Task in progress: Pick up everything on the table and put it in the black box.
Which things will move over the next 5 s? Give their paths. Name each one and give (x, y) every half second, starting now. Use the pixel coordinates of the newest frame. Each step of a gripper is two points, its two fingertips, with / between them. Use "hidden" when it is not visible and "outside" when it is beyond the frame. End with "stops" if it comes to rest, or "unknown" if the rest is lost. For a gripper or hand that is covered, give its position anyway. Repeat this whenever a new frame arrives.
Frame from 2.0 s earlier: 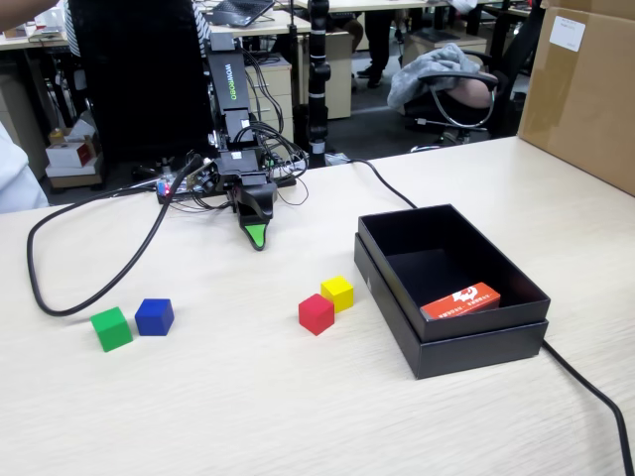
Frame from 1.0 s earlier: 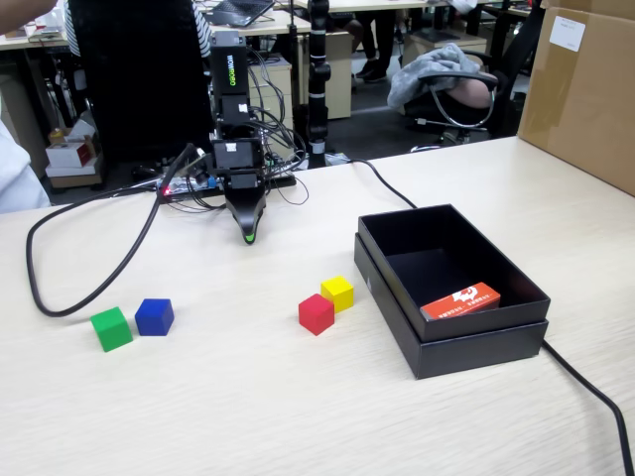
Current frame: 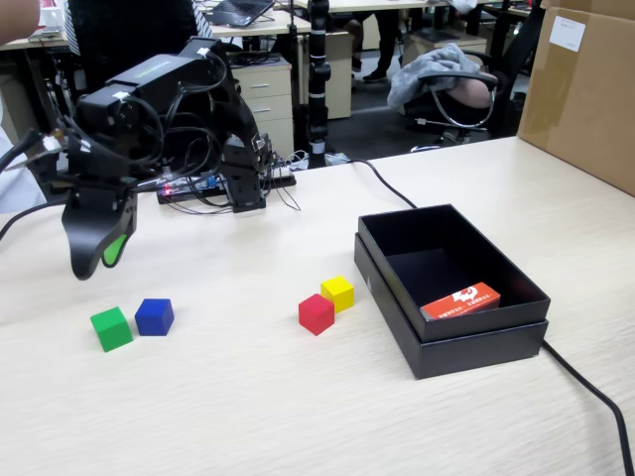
green cube: (111, 329) (111, 329) (107, 322) (203, 260) (323, 185) (381, 217) (402, 211) (390, 244) (386, 257) stops
blue cube: (155, 317) (155, 317) (155, 317) (155, 317) (155, 317) (155, 317) (178, 307) stops
black robot gripper: (109, 266)/(82, 279) (112, 310)/(91, 331) (113, 319)/(97, 339) (202, 264)/(202, 276) (313, 194)/(332, 197) (369, 224)/(393, 230) (392, 216)/(418, 215) (381, 228)/(418, 226) (307, 217)/(331, 218) (218, 226)/(218, 238) (184, 276)/(179, 291)

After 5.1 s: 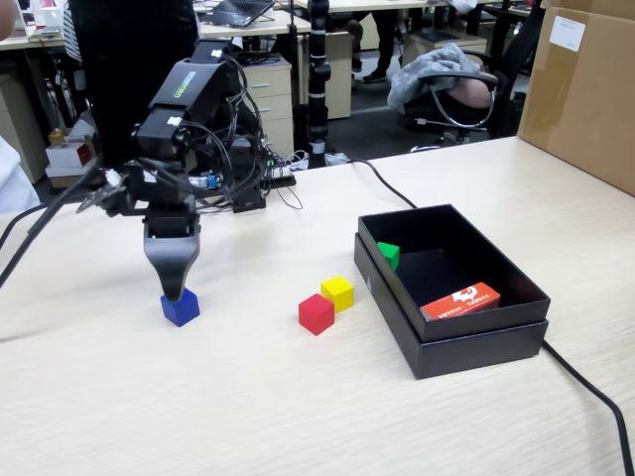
blue cube: (180, 305) (181, 300) (214, 256) (349, 174) (417, 201) (422, 252) (428, 266) stops
black robot gripper: (180, 287)/(174, 301) (183, 301)/(179, 319) (213, 260)/(217, 273) (338, 181)/(364, 186) (406, 206)/(433, 211) (410, 250)/(436, 256) (386, 234)/(422, 235) (327, 217)/(359, 221) (293, 245)/(317, 258) (301, 279)/(322, 296) (310, 313)/(327, 335)

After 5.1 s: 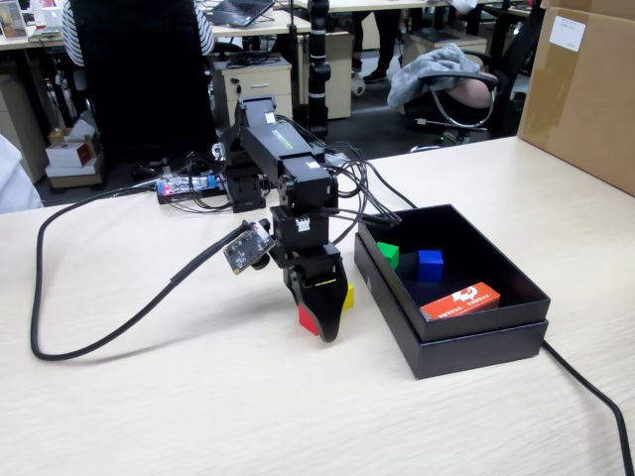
red cube: (316, 316) (316, 294) (401, 210) (408, 263) (408, 277) stops
yellow cube: (336, 295) (336, 295) (336, 295) (336, 295) (336, 295) (336, 295) (336, 295) (336, 295) (336, 295) (336, 287) (359, 249)
black robot gripper: (312, 320)/(328, 342) (307, 296)/(319, 313) (389, 215)/(415, 221) (397, 265)/(421, 275) (396, 253)/(430, 261) (355, 220)/(388, 223) (327, 225)/(353, 232) (327, 257)/(351, 271) (327, 289)/(349, 310) (328, 288)/(344, 307) (350, 253)/(368, 265)

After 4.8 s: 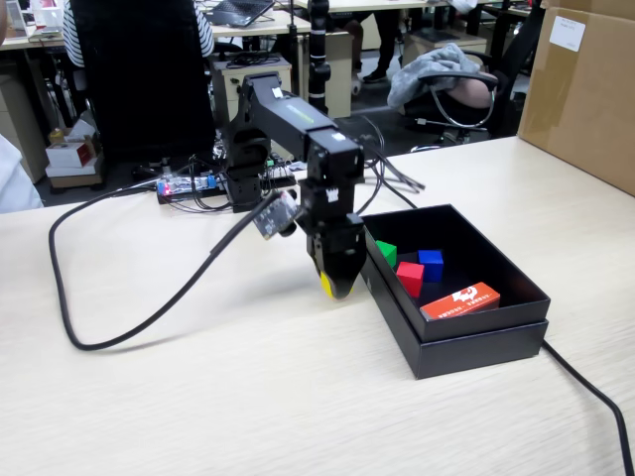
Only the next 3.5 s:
yellow cube: (335, 281) (394, 202) (410, 246) (408, 251) (406, 255) stops
black robot gripper: (328, 283)/(340, 298) (383, 208)/(409, 215) (400, 247)/(423, 258) (348, 240)/(362, 245) (297, 233)/(302, 231) (264, 234)/(263, 220) (261, 248)/(259, 223) (257, 251)/(258, 225)

